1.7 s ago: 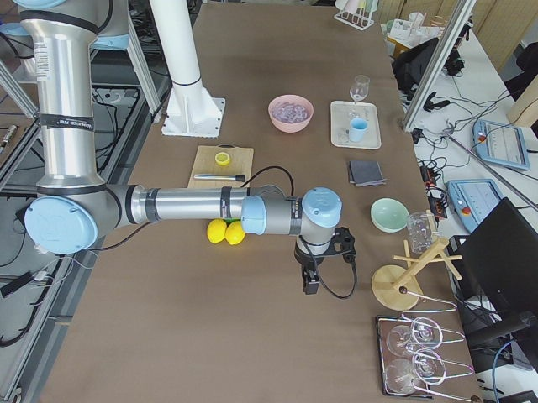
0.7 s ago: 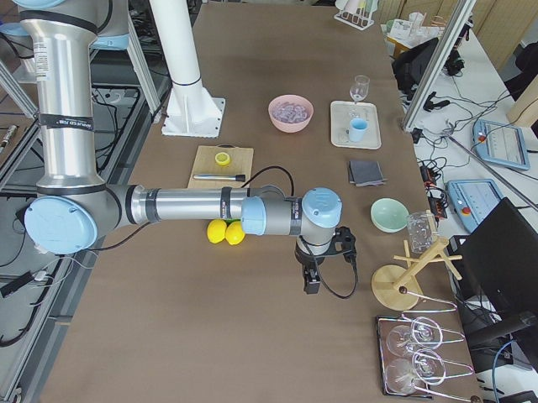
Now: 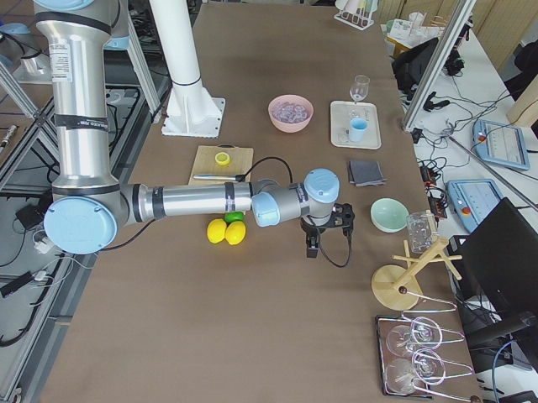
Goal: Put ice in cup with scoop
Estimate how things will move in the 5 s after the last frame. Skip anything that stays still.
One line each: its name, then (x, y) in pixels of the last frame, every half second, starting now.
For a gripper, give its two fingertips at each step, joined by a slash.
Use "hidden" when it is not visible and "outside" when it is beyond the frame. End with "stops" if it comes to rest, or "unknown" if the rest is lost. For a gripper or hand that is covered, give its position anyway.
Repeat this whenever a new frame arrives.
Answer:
metal ice scoop: hidden hidden hidden (313, 214) (313, 212) (312, 202) (312, 193) (312, 169) (313, 136) (302, 122) (295, 112)
robot's left gripper: outside/(300, 6) (306, 17)/(305, 25) (312, 28)/(307, 36) (311, 41)/(303, 47) (310, 49)/(299, 54) (308, 55)/(294, 58) (301, 69)/(286, 72) (299, 81)/(283, 84) (301, 91)/(284, 94) (298, 102)/(281, 104) (295, 105)/(278, 107)
robot's right gripper: (310, 227)/(310, 253) (303, 204)/(298, 226) (292, 195)/(287, 216) (285, 202)/(283, 221) (285, 208)/(283, 225) (283, 211)/(283, 218) (280, 200)/(280, 204) (292, 171)/(294, 175) (295, 156)/(300, 158) (295, 141)/(301, 142) (293, 128)/(299, 128)

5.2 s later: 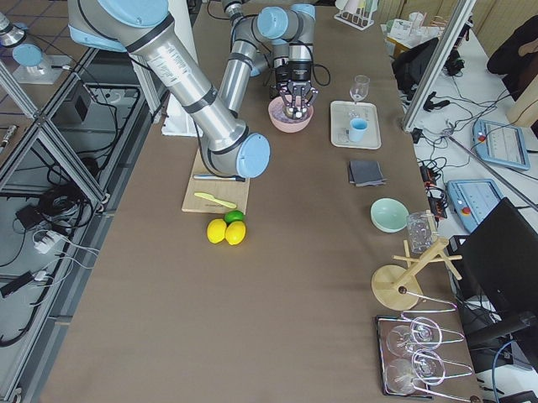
robot's right gripper: (294, 120)/(300, 120) (290, 119)/(295, 119) (293, 116)/(298, 117) (293, 118)/(298, 118) (293, 116)/(298, 116) (291, 116)/(296, 116) (290, 125)/(295, 125) (288, 136)/(293, 136) stops

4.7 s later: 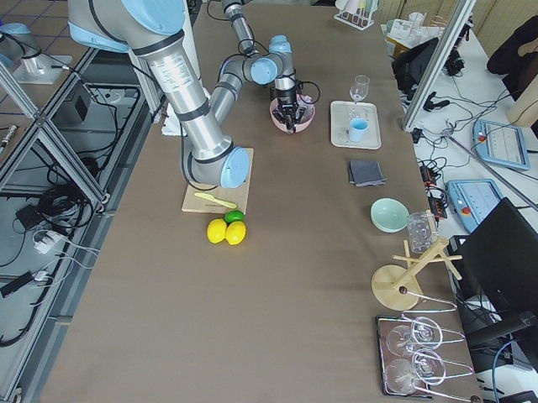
metal ice scoop: (293, 114) (291, 111) (290, 108) (293, 104) (296, 100) (305, 100) (320, 106) (336, 111) (343, 116) stops
robot's right gripper: (289, 132)/(294, 132) (286, 133)/(291, 133) (282, 126)/(286, 126) (284, 118)/(288, 119) (282, 120)/(286, 120) (292, 122)/(296, 123) (306, 123)/(309, 127) (313, 119)/(315, 123) (318, 117)/(320, 121) (322, 119)/(325, 122) (324, 117)/(327, 120)

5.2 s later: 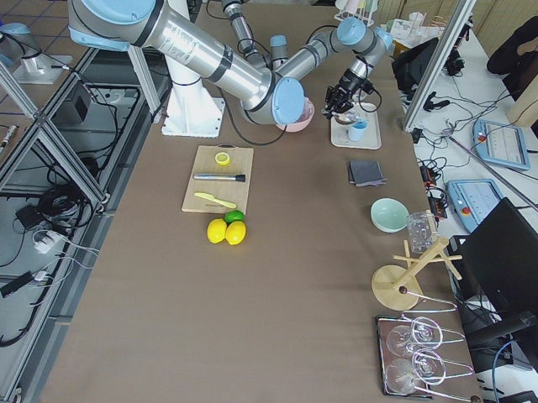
metal ice scoop: (345, 118) (345, 118) (344, 116) (348, 118) (353, 121) (336, 142) (312, 171) (312, 199) (317, 226) (315, 232) (315, 233)
robot's left gripper: (295, 107)/(278, 109) (295, 106)/(278, 109) (298, 94)/(281, 97) (297, 70)/(282, 75) (301, 58)/(288, 65) (309, 42)/(299, 49) (308, 4)/(305, 14) outside outside outside outside
robot's right gripper: (324, 116)/(327, 119) (324, 117)/(327, 120) (325, 114)/(328, 117) (326, 112)/(329, 115) (332, 115)/(335, 118) (304, 142)/(306, 146) (278, 172)/(279, 177) (275, 208)/(276, 213) (284, 226)/(284, 231) (284, 230)/(284, 235) (282, 228)/(282, 235)

